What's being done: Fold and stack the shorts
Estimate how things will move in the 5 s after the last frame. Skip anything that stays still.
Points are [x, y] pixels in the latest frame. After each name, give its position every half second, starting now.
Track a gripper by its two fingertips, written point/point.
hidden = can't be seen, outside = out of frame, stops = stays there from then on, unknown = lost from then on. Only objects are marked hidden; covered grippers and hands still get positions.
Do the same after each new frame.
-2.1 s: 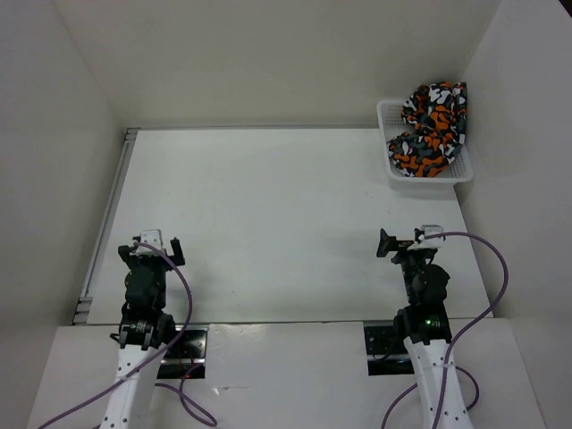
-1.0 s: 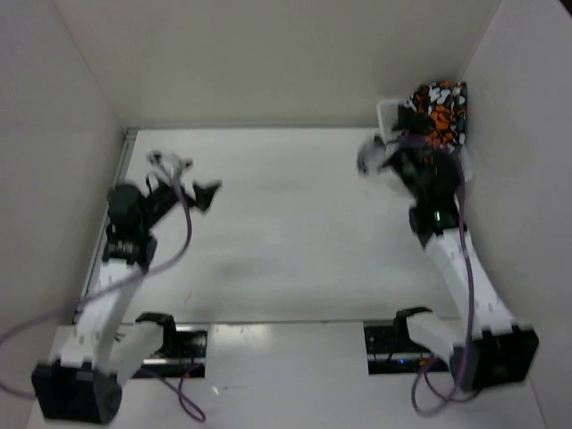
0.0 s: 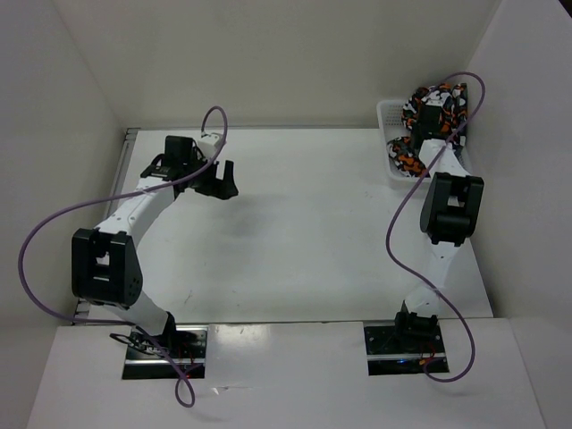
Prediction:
orange camouflage shorts: [430, 131] [378, 97] [298, 130] [273, 225] [272, 225] [271, 226] [270, 226] [269, 207] [271, 143] [282, 190] [282, 190]
robot's left gripper: [215, 185]/[237, 192] [202, 170]/[228, 179] [163, 157]/[196, 162] [185, 186]/[213, 194] [214, 245]/[235, 254] [233, 260]/[233, 260] [234, 257]/[234, 257] [219, 235]/[219, 235] [171, 165]/[171, 165] [201, 258]/[215, 264] [191, 263]/[214, 269]
robot's right gripper: [422, 149]/[422, 149] [394, 49]/[394, 49] [334, 83]/[363, 80] [323, 149]/[351, 140] [279, 194]/[300, 178] [274, 198]/[292, 178] [261, 191]/[276, 172] [274, 172]/[274, 172] [322, 95]/[322, 95] [339, 241]/[349, 217] [334, 220]/[345, 195]

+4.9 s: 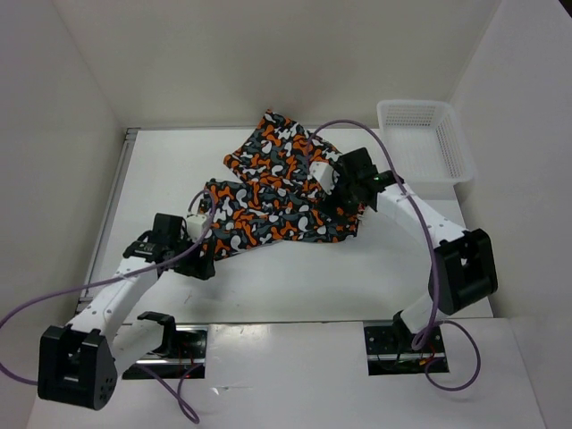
orange camouflage shorts: [282, 190] [282, 190] [282, 189] [284, 177] [263, 180] [241, 225] [242, 227] [240, 224] stops
robot's left gripper: [192, 266]/[214, 273] [191, 263]/[209, 268] [205, 257]/[208, 258] [201, 227]/[201, 227] [147, 178]/[147, 178] [172, 162]/[172, 162] [179, 188]/[179, 188] [167, 186]/[183, 187] [155, 208]/[184, 209] [154, 242]/[183, 244] [154, 244]/[183, 246]
robot's right gripper: [333, 219]/[345, 193] [340, 217]/[350, 192] [351, 211]/[359, 191] [345, 182]/[345, 182] [307, 173]/[307, 173] [328, 227]/[328, 227] [341, 209]/[341, 209] [320, 199]/[339, 184] [328, 192]/[353, 188] [318, 237]/[337, 248] [313, 228]/[319, 231]

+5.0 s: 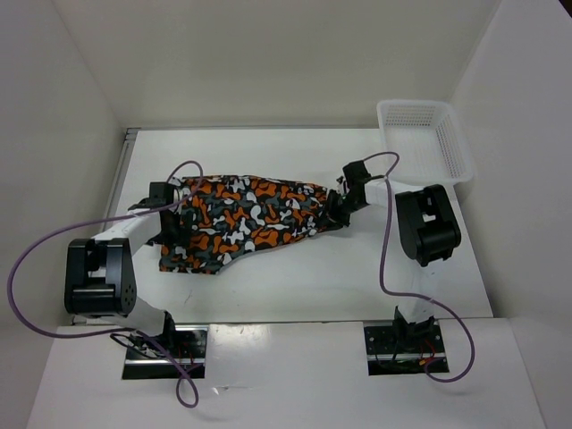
orange camouflage shorts: [238, 220] [263, 204] [293, 186] [298, 183] [301, 182] [295, 186] [283, 190] [273, 193] stops
robot's left gripper: [154, 244]/[183, 246] [175, 216]/[202, 221] [230, 172]/[254, 182] [283, 173]/[303, 186] [292, 181]/[311, 194] [229, 177]/[252, 185] [240, 194]/[245, 196] [235, 191]/[243, 194] [209, 182]/[231, 187] [223, 171]/[246, 177] [237, 192]/[244, 194]
robot's right gripper: [315, 228]/[318, 230] [336, 180]/[337, 181] [367, 161]/[368, 161] [370, 161]/[371, 161] [370, 154]/[371, 154] [340, 146]/[341, 145] [292, 161]/[293, 160] [259, 197]/[260, 192] [248, 206]/[253, 182] [276, 213]/[282, 192] [273, 216]/[278, 196]

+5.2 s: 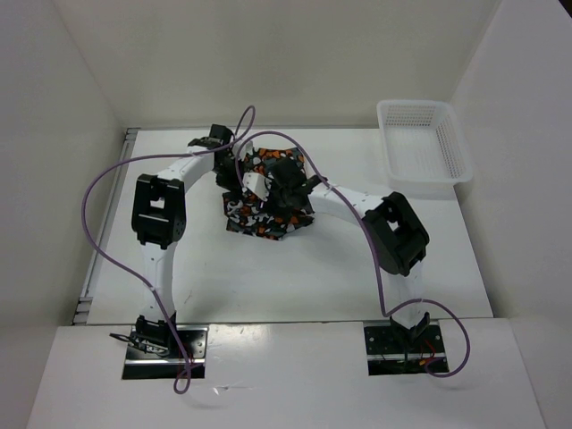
orange camouflage shorts: [270, 195] [269, 191] [270, 190] [272, 189] [275, 188] [285, 186] [290, 186] [291, 186] [289, 187] [286, 188] [282, 190]
robot's left gripper: [241, 193]/[241, 193] [247, 172]/[248, 172] [234, 183]/[250, 187] [224, 193]/[238, 195] [239, 197]/[239, 197] [254, 163]/[254, 163] [246, 160]/[265, 165] [245, 186]/[265, 192] [252, 199]/[256, 200] [260, 216]/[264, 217] [255, 223]/[266, 226]
robot's right gripper: [274, 214]/[278, 198] [284, 224]/[287, 211] [286, 214]/[286, 214] [289, 215]/[289, 215] [290, 213]/[290, 213] [292, 209]/[292, 209] [289, 222]/[288, 207] [309, 175]/[322, 163] [313, 187]/[326, 180] [303, 165]/[315, 158] [298, 162]/[311, 154]

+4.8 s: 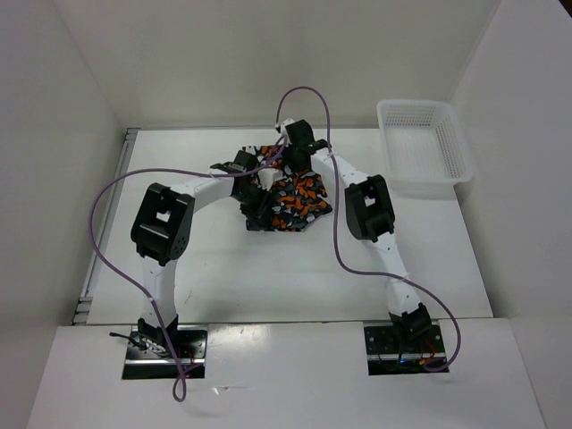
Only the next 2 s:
robot's left gripper: [262, 223]/[270, 226] [247, 222]/[264, 228] [246, 190]/[267, 199] [195, 164]/[221, 168] [144, 173]/[173, 171]
robot's right gripper: [295, 167]/[307, 160] [304, 148]/[321, 138] [313, 148]/[337, 134] [339, 159]/[366, 144] [372, 175]/[401, 164]

